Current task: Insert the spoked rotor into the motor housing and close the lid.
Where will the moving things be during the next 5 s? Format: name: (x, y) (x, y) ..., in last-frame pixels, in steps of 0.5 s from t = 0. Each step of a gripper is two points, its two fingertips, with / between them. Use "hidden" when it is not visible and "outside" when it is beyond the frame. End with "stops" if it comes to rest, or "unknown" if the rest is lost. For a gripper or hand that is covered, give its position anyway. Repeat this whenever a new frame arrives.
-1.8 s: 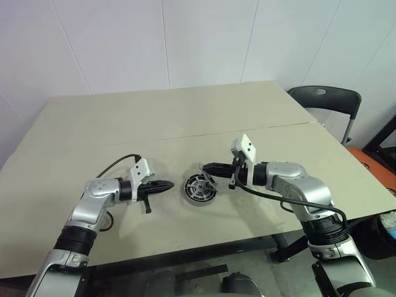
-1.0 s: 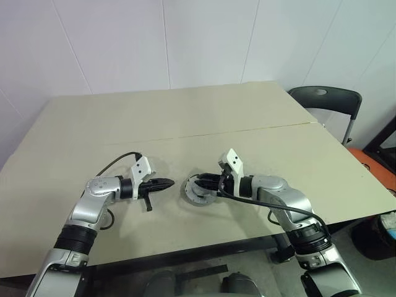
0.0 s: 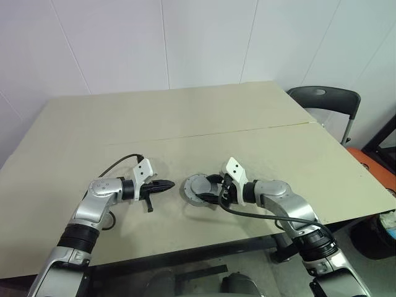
left gripper: (176, 184)/(174, 185) (175, 183)/(174, 185) (175, 184)/(173, 185) (176, 184)/(174, 185) (188, 174)/(186, 176) (198, 176)/(196, 178) (198, 181)/(196, 183) (213, 183)/(210, 185) (207, 181)/(205, 183) (207, 186)/(205, 187) (205, 184)/(203, 186)
right gripper: (196, 195)/(206, 178) (196, 195)/(206, 177) (196, 195)/(207, 177) (198, 196)/(208, 178) (199, 196)/(209, 178) (200, 194)/(210, 178) (199, 196)/(210, 178) (200, 197)/(211, 180) (206, 195)/(217, 178) (219, 183)/(231, 175) (215, 196)/(218, 194)

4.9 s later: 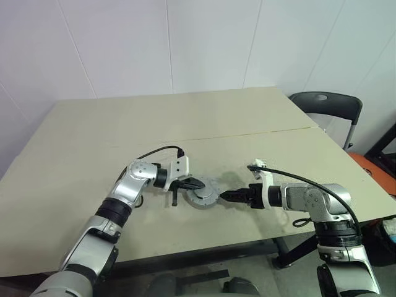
round motor housing: (203, 194) (196, 194) (173, 196) (173, 195) (173, 196) (173, 195) (170, 193) (174, 190) (178, 186) (176, 181) (180, 168)
gray round lid: (204, 192) (197, 192) (174, 193) (173, 192) (173, 194) (174, 192) (171, 189) (175, 186) (178, 183) (176, 178) (179, 165)
left gripper: (205, 185)/(204, 187) (201, 182)/(199, 184) (198, 182)/(196, 184) (197, 184)/(196, 186) (184, 183)/(183, 185) (172, 184)/(170, 186) (171, 180)/(169, 182) (176, 174)/(174, 176) (180, 167)/(178, 170) (172, 152)/(170, 155) (170, 153)/(168, 156)
right gripper: (219, 196)/(222, 194) (198, 195)/(202, 195) (175, 190)/(181, 193) (176, 196)/(181, 197) (178, 197)/(183, 197) (178, 195)/(183, 196) (178, 190)/(182, 193) (183, 185)/(187, 188) (188, 180)/(192, 184) (186, 173)/(190, 177) (190, 162)/(194, 167)

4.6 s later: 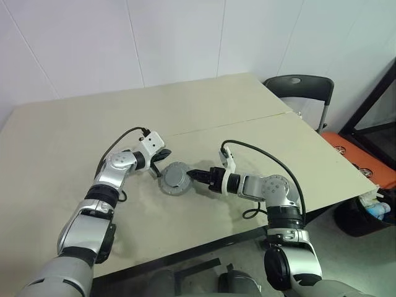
round motor housing: (176, 180) (180, 165) (185, 150) (186, 148) (186, 148) (185, 146) (185, 141) (163, 136) (115, 142) (97, 156) (88, 163)
gray round lid: (176, 177) (180, 162) (185, 148) (186, 146) (186, 146) (185, 143) (185, 138) (163, 134) (115, 139) (96, 153) (87, 160)
left gripper: (171, 151)/(169, 153) (170, 154)/(167, 157) (168, 156)/(166, 160) (174, 153)/(171, 159) (186, 147)/(183, 158) (190, 136)/(185, 149) (189, 130)/(186, 142) (167, 125)/(165, 136) (117, 130)/(119, 140) (98, 144)/(101, 153) (90, 151)/(91, 162)
right gripper: (186, 172)/(190, 176) (191, 160)/(195, 165) (196, 147)/(200, 153) (197, 146)/(201, 152) (197, 147)/(200, 153) (199, 140)/(203, 149) (203, 131)/(207, 142) (206, 125)/(210, 137) (204, 126)/(208, 136) (202, 129)/(206, 137) (201, 131)/(205, 139)

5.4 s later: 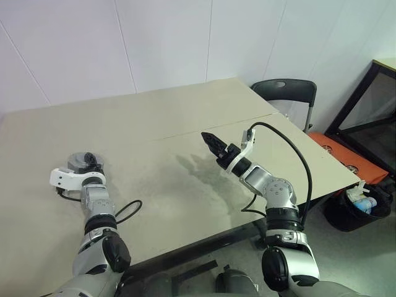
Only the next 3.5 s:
round motor housing: (86, 166) (66, 179) (62, 179) (67, 179) (74, 178) (78, 175) (74, 177) (72, 178)
gray round lid: (85, 163) (65, 176) (62, 176) (66, 177) (73, 175) (77, 173) (73, 173) (71, 174)
left gripper: (88, 153)/(88, 165) (72, 161)/(62, 185) (62, 164)/(45, 192) (67, 166)/(49, 193) (82, 167)/(66, 196) (100, 167)/(82, 195) (142, 150)/(123, 162) (172, 149)/(153, 145)
right gripper: (201, 132)/(205, 139) (200, 134)/(203, 140) (197, 137)/(200, 142) (196, 138)/(199, 143) (196, 139)/(199, 143) (194, 141)/(197, 145) (202, 138)/(211, 140) (207, 137)/(222, 134)

